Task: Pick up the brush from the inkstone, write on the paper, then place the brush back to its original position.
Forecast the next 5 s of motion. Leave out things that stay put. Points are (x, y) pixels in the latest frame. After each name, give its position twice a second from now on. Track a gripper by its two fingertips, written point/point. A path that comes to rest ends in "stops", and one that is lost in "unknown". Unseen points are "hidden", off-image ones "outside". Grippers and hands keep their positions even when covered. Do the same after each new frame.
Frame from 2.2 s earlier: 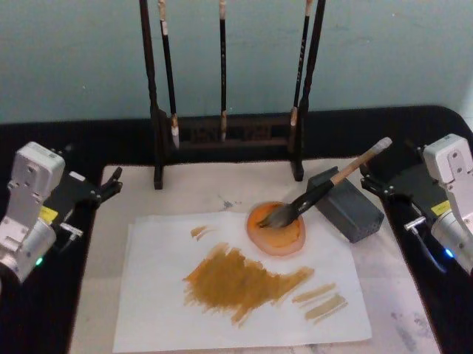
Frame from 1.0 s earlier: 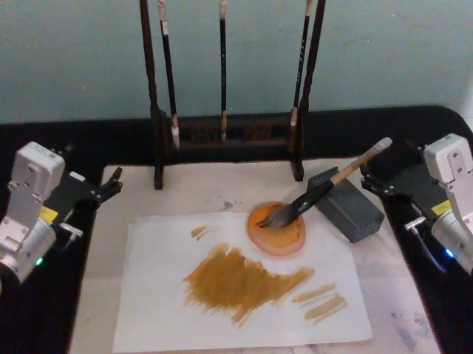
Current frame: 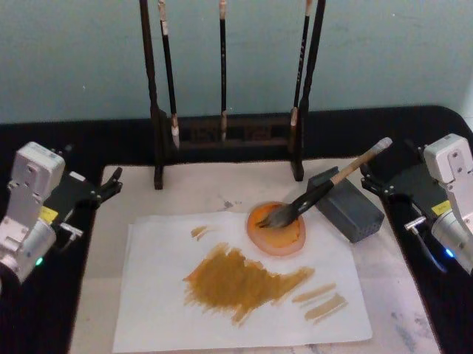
robot's right gripper: (362, 164)/(405, 140) (362, 164)/(405, 140) (362, 164)/(405, 140) (362, 164)/(405, 140) (359, 165)/(403, 144) (362, 158)/(403, 156) (365, 153)/(396, 170) (359, 146)/(385, 168) (349, 142)/(373, 165) (349, 145)/(372, 170) (351, 146)/(375, 170)

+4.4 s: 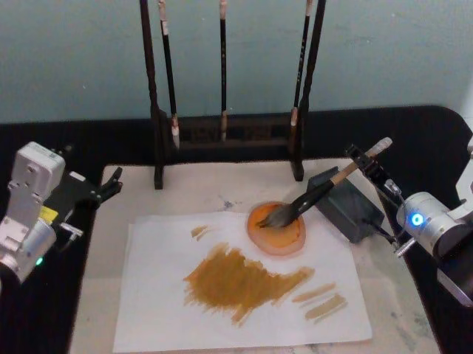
large wooden-handled calligraphy brush: (324, 187) (324, 187) (324, 187) (324, 187) (324, 188) (325, 184) (328, 169) (329, 150) (330, 131) (334, 153) (341, 187)
robot's right gripper: (348, 144)/(371, 169) (351, 146)/(375, 170) (352, 147)/(373, 169) (358, 153)/(367, 163) (361, 156)/(365, 161) (362, 153)/(367, 158) (362, 130)/(366, 135) (358, 104)/(363, 107) (349, 88)/(356, 87) (346, 115)/(354, 110) (347, 148)/(355, 142)

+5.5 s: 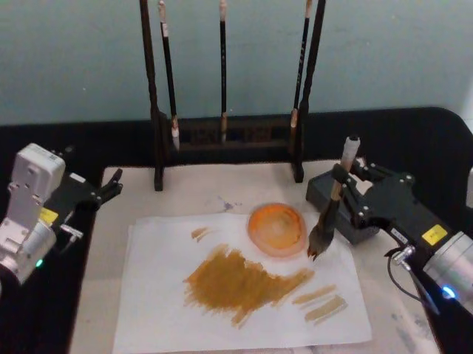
large wooden-handled calligraphy brush: (333, 201) (327, 201) (326, 203) (335, 202) (346, 201) (349, 192) (348, 174) (339, 151) (334, 148) (334, 156) (330, 163)
robot's right gripper: (336, 163)/(344, 156) (328, 161)/(336, 155) (327, 166)/(335, 160) (336, 166)/(345, 160) (347, 166)/(356, 160) (351, 164)/(360, 158) (350, 139)/(359, 132) (348, 111)/(357, 107) (363, 100)/(369, 101) (368, 113)/(373, 116) (362, 124)/(366, 128)

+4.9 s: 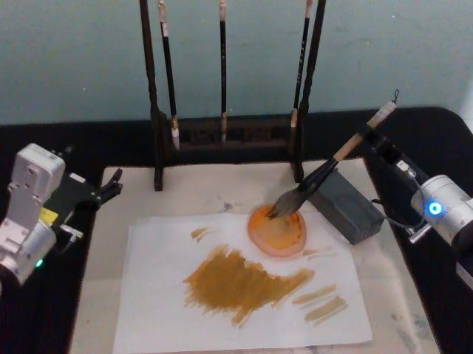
large wooden-handled calligraphy brush: (332, 162) (327, 168) (325, 174) (324, 181) (324, 183) stops
robot's right gripper: (363, 123)/(368, 127) (358, 133)/(361, 137) (359, 139)/(363, 144) (360, 146)/(363, 152) (362, 150)/(365, 156) (362, 151)/(365, 156) (357, 144)/(367, 160) (355, 138)/(371, 165) (362, 144)/(378, 171) (370, 148)/(397, 168) (357, 158)/(402, 156)

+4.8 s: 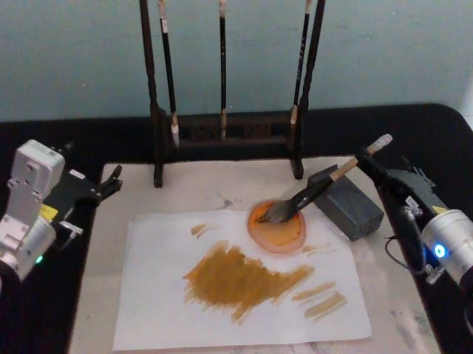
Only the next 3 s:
robot's right gripper: (362, 151)/(402, 158) (353, 167)/(402, 158) (351, 174)/(401, 161) stops

